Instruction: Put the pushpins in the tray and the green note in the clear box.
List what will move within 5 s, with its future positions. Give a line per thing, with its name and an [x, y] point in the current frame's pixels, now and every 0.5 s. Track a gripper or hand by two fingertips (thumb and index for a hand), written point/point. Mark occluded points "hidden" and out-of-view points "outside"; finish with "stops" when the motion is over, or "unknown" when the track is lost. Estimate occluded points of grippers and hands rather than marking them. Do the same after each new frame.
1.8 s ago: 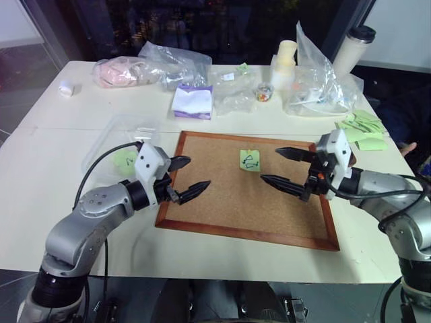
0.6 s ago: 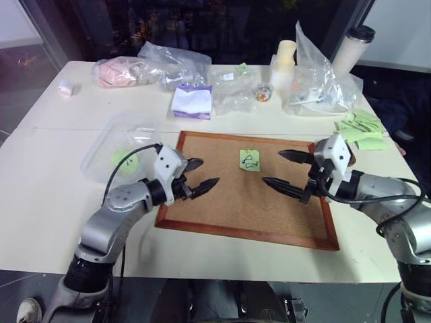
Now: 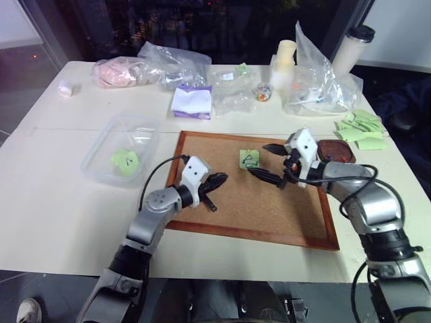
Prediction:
yellow pushpin: [249, 151] [248, 151] [247, 151] [247, 149] hidden hidden hidden hidden [325, 143] stops
green pushpin: [257, 164] hidden hidden [255, 163] [255, 163] [257, 163] [257, 163] [257, 163] [257, 163] [255, 163] [262, 154]
right gripper: [262, 147]/[247, 169] [252, 146]/[242, 155] [248, 148]/[242, 154] [247, 147]/[244, 149] [295, 134]/[293, 136] [337, 134]/[335, 136] [332, 141]/[321, 145] [299, 141]/[284, 150] [270, 153]/[261, 160] [255, 161]/[252, 164] [261, 151]/[259, 153]

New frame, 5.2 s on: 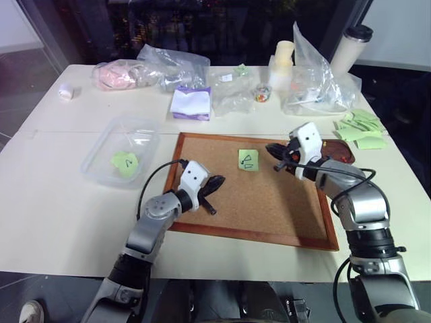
green paper note: [248, 160] [249, 160] [250, 160] [249, 160] [249, 160] [247, 157] [252, 151] [254, 163] [253, 165] [250, 168] [247, 171]
green pushpin: [267, 147] hidden hidden hidden [332, 155] [332, 155] [332, 155] [332, 155] [334, 155] hidden hidden
blue pushpin: [242, 162] [243, 162] [244, 162] [243, 162] [243, 162] [241, 162] [245, 153] [248, 166] [248, 169] [269, 157] [304, 136]
left gripper: [223, 176]/[225, 178] [224, 177]/[226, 178] [224, 177]/[226, 178] [224, 177]/[226, 178] [224, 177]/[226, 178] [223, 176]/[225, 178] [223, 177]/[225, 178] [230, 148]/[244, 156] [237, 149]/[256, 157] [243, 155]/[254, 159] [244, 159]/[249, 162]
right gripper: [267, 145]/[265, 147] [298, 143]/[291, 146] [332, 144]/[319, 149] [310, 131]/[288, 142] [248, 155]/[237, 164] [241, 160]/[239, 162] [246, 151]/[244, 153] [249, 164]/[247, 166] [248, 167]/[246, 169] [269, 155]/[267, 157] [304, 133]/[302, 135]
human hand: outside outside outside outside [391, 130]/[388, 133] [393, 121]/[387, 127] [391, 122]/[386, 127] [391, 124]/[386, 128] outside outside outside

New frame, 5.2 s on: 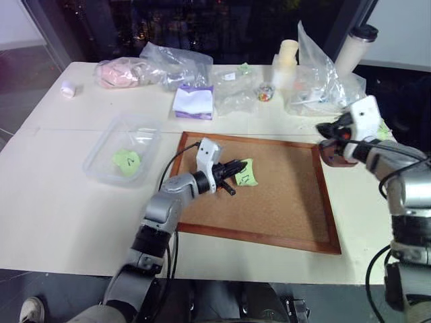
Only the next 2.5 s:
green paper note: [245, 173] [244, 175] [235, 177] [187, 155] [133, 141] [113, 161]
blue pushpin: [318, 127] hidden hidden hidden [279, 122] [281, 120]
left gripper: [244, 161]/[247, 163] [244, 162]/[247, 164] [235, 164]/[238, 167] [183, 141]/[187, 144] [125, 123]/[135, 127] [102, 133]/[127, 141]
right gripper: [318, 124]/[316, 127] [333, 137]/[324, 141] [330, 128]/[310, 137] [292, 139]/[274, 157] [256, 158]/[244, 183] [255, 159]/[243, 184]

